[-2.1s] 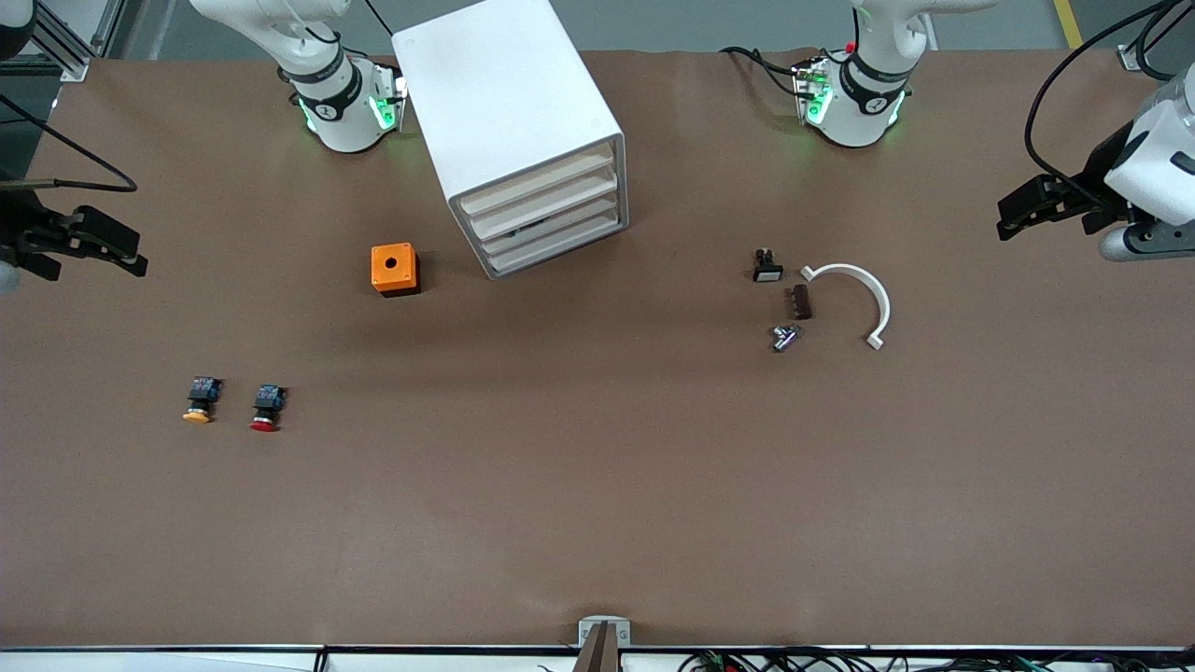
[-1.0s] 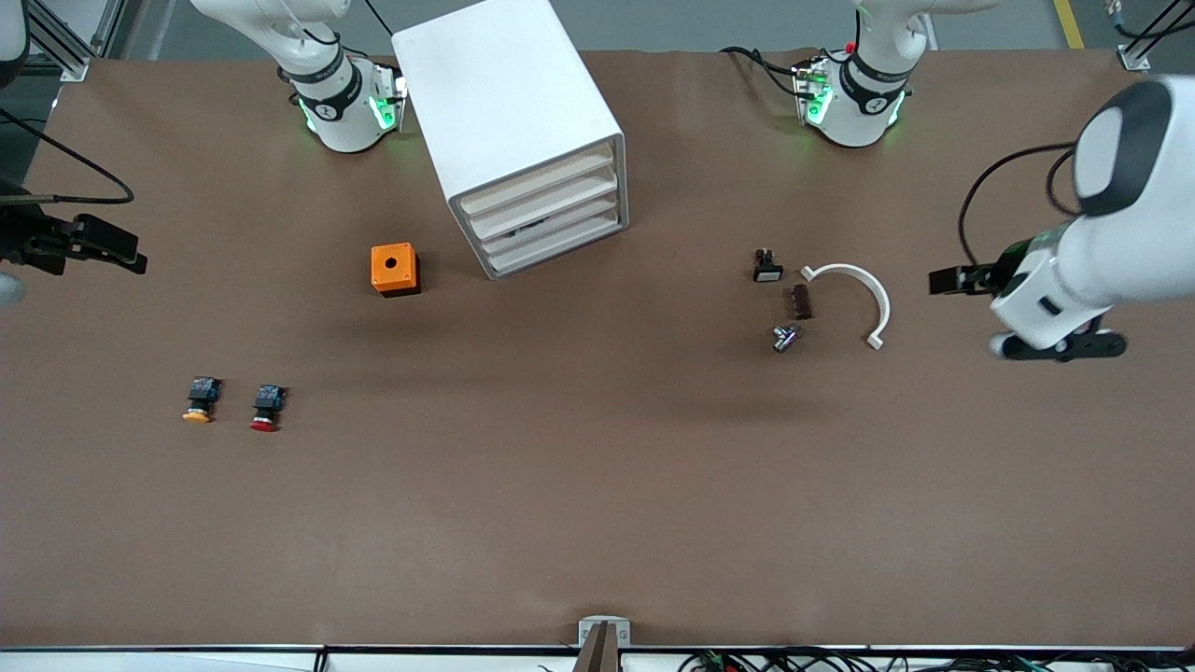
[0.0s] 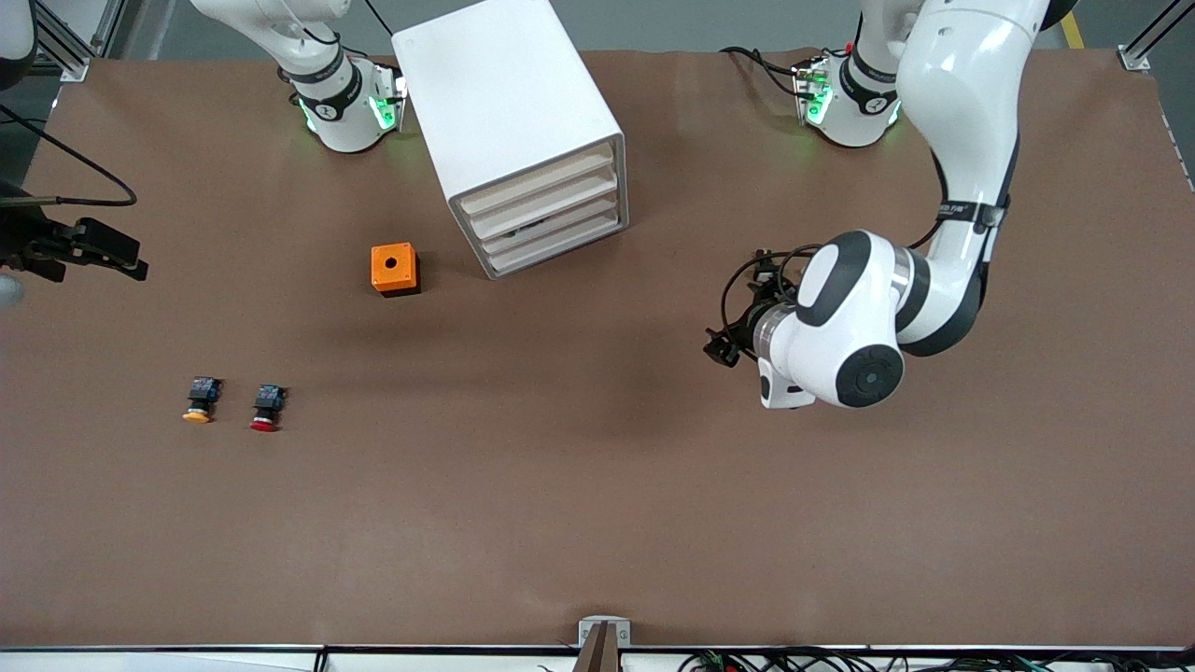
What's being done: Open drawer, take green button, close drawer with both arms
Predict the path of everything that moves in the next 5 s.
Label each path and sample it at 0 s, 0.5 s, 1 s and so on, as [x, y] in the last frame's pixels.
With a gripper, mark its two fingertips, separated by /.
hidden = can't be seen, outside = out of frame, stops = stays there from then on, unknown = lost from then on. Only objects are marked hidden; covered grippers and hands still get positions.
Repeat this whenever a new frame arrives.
white drawer: [538, 202] [538, 202] [538, 202] [538, 202] [538, 202] [538, 202] [538, 202] [541, 208] [553, 233] [564, 259] [564, 259]
green button: hidden hidden hidden hidden hidden hidden hidden hidden [551, 264] [558, 291] [558, 291]
robot's left gripper: [711, 331]/[749, 289] [665, 327]/[690, 280] [614, 307]/[620, 259] [590, 283]/[590, 238] [577, 272]/[574, 232] [565, 249]/[560, 220] [558, 235]/[553, 217] [555, 226]/[554, 221] [582, 275]/[580, 270] [600, 308]/[596, 292] [648, 372]/[641, 328]
robot's right gripper: [66, 275]/[142, 273] [62, 274]/[139, 272] [59, 274]/[137, 272] [61, 274]/[138, 272] [61, 274]/[138, 273] [61, 275]/[138, 273] [61, 275]/[139, 273] [58, 275]/[136, 273] [94, 280]/[172, 273] [214, 270]/[286, 277] [361, 265]/[418, 294]

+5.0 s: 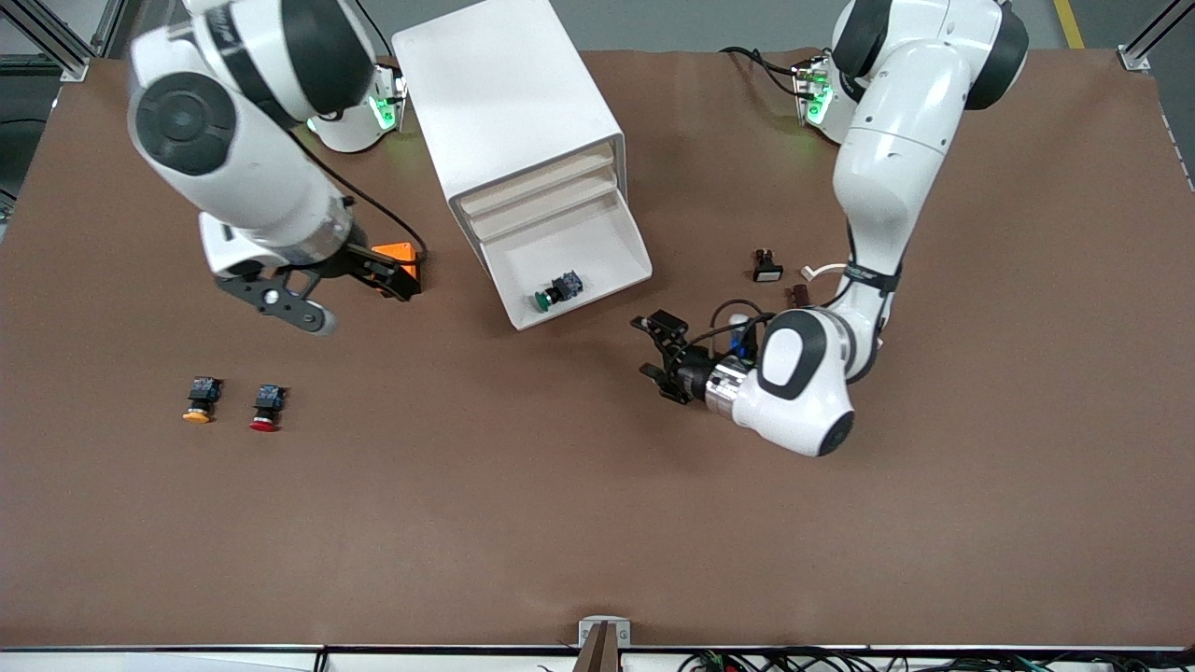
green button: [558, 291] [558, 291] [558, 291] [558, 291] [558, 291] [558, 291] [558, 291] [558, 291] hidden [332, 357] [328, 378]
robot's left gripper: [642, 366]/[634, 323] [712, 411]/[714, 355] [791, 430]/[812, 374] [821, 424]/[868, 389] [847, 413]/[902, 387] [855, 396]/[913, 374] [853, 389]/[912, 368] [844, 385]/[904, 365] [815, 382]/[876, 365] [727, 386]/[786, 379] [681, 381]/[737, 379]
robot's right gripper: [347, 265]/[406, 293] [476, 269]/[518, 309] [517, 283]/[551, 325] [525, 280]/[560, 320] [533, 275]/[568, 312] [539, 268]/[571, 302] [546, 278]/[563, 295] [548, 283]/[565, 300] [473, 301]/[494, 319] [317, 352]/[347, 358] [286, 392]/[314, 393]

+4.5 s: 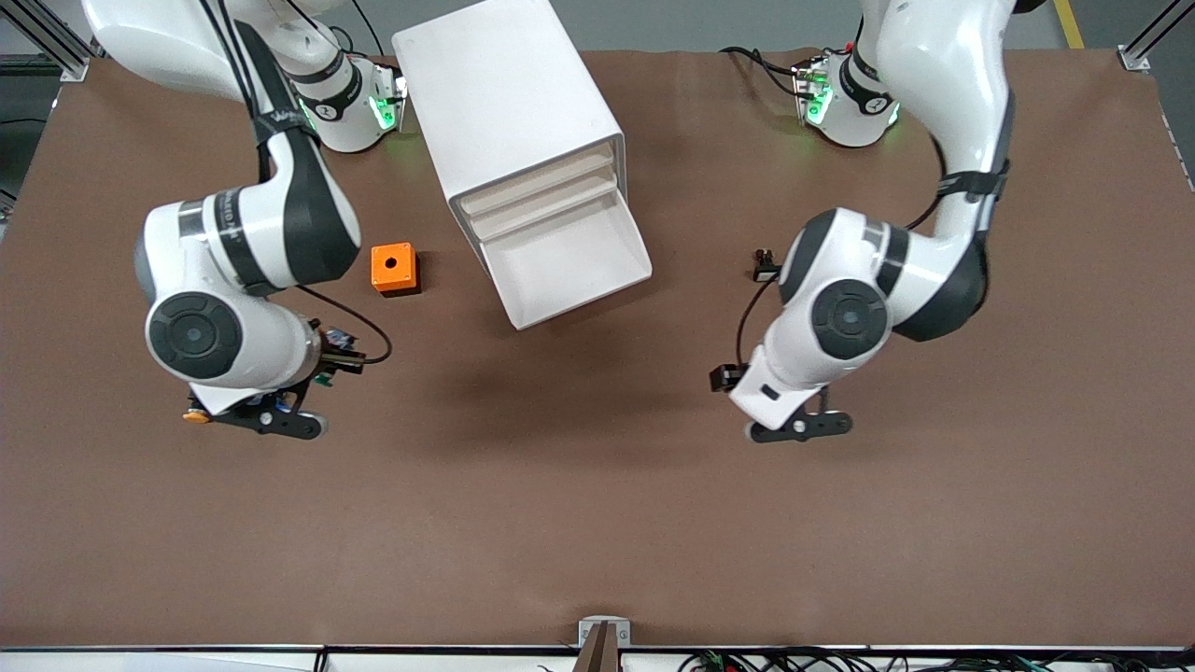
white drawer: [564, 259] [564, 259] [564, 259] [564, 259] [553, 237] [543, 214] [540, 208] stops
green button: [332, 357] [328, 378] [324, 400] [319, 422] [323, 418] stops
robot's left gripper: [727, 386]/[785, 379] [681, 381]/[737, 379] [651, 358]/[702, 359] [614, 324]/[664, 323] [594, 300]/[642, 298] [570, 265]/[618, 264] [562, 236]/[609, 234] [567, 261]/[615, 254] [706, 373]/[761, 354] [801, 363]/[862, 342] [844, 333]/[911, 314]
robot's right gripper: [316, 352]/[346, 358] [286, 392]/[314, 393] [287, 414]/[314, 412] [297, 421]/[322, 418] [303, 419]/[328, 416] [301, 416]/[326, 413] [306, 413]/[332, 409] [278, 421]/[330, 415] [244, 399]/[303, 395] [211, 365]/[275, 363] [164, 320]/[233, 319]

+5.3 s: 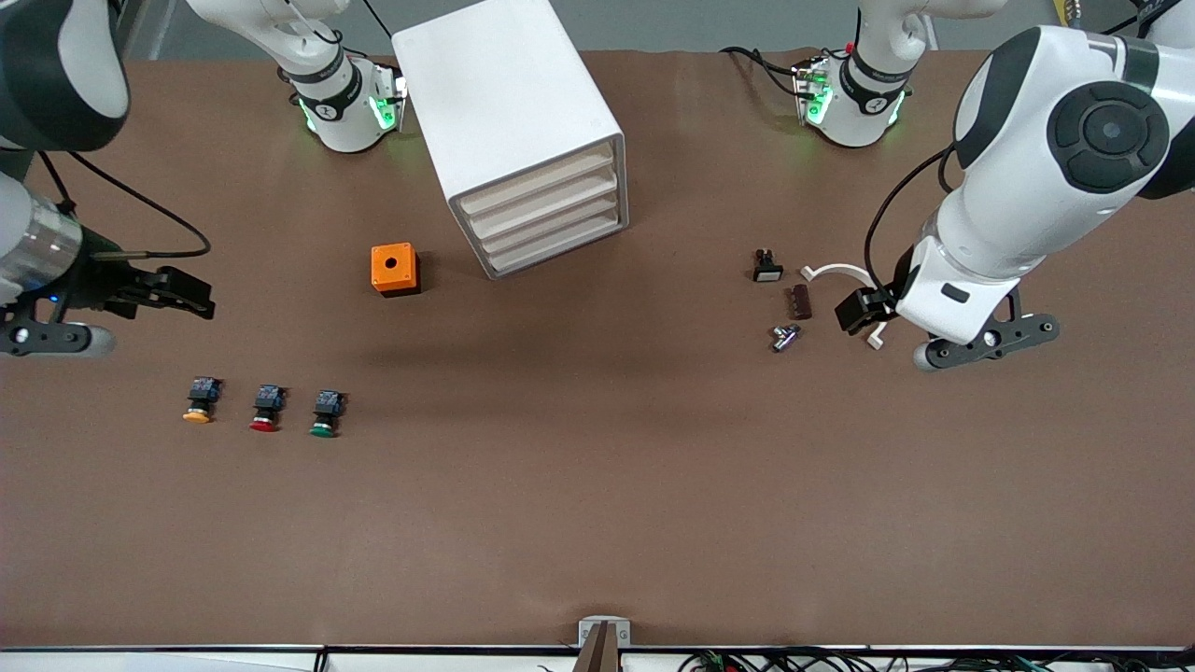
robot's left gripper: [851, 327]/[920, 309] [933, 292]/[1006, 274] [938, 279]/[1014, 264] [992, 237]/[1074, 227] [1007, 202]/[1091, 193] stops
robot's right gripper: [135, 311]/[207, 311] [73, 290]/[148, 295] stops

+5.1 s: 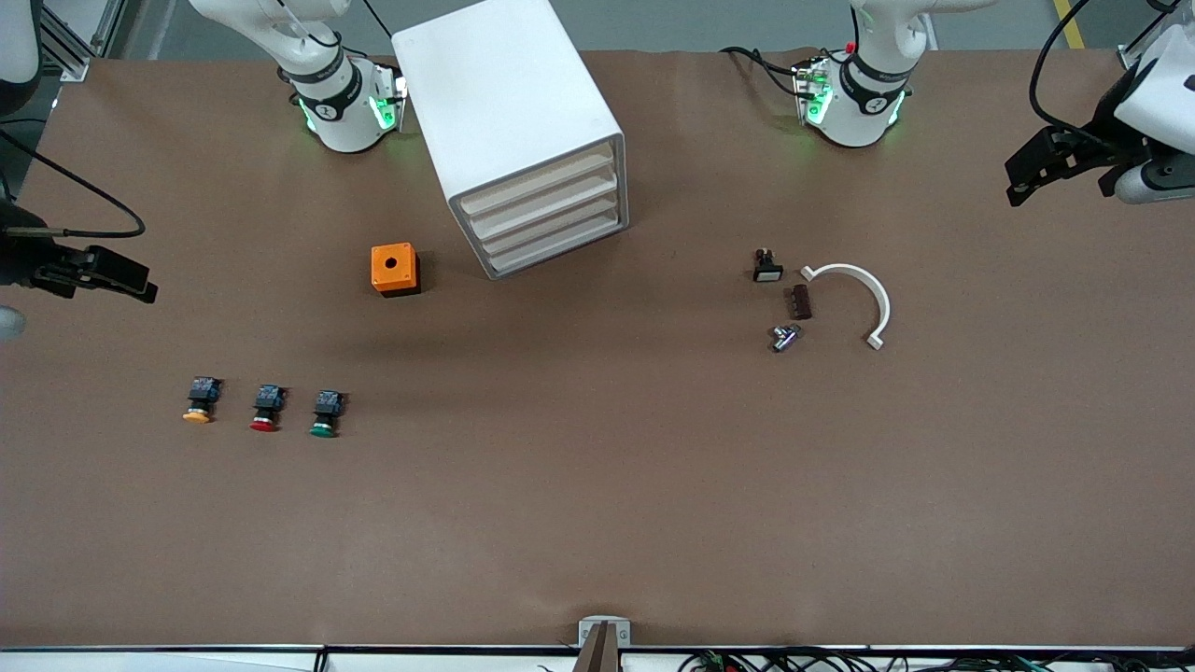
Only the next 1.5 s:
robot's left gripper: [1013, 201]/[1097, 191] [1014, 198]/[1097, 188] [992, 196]/[1070, 190] [1002, 197]/[1079, 189]

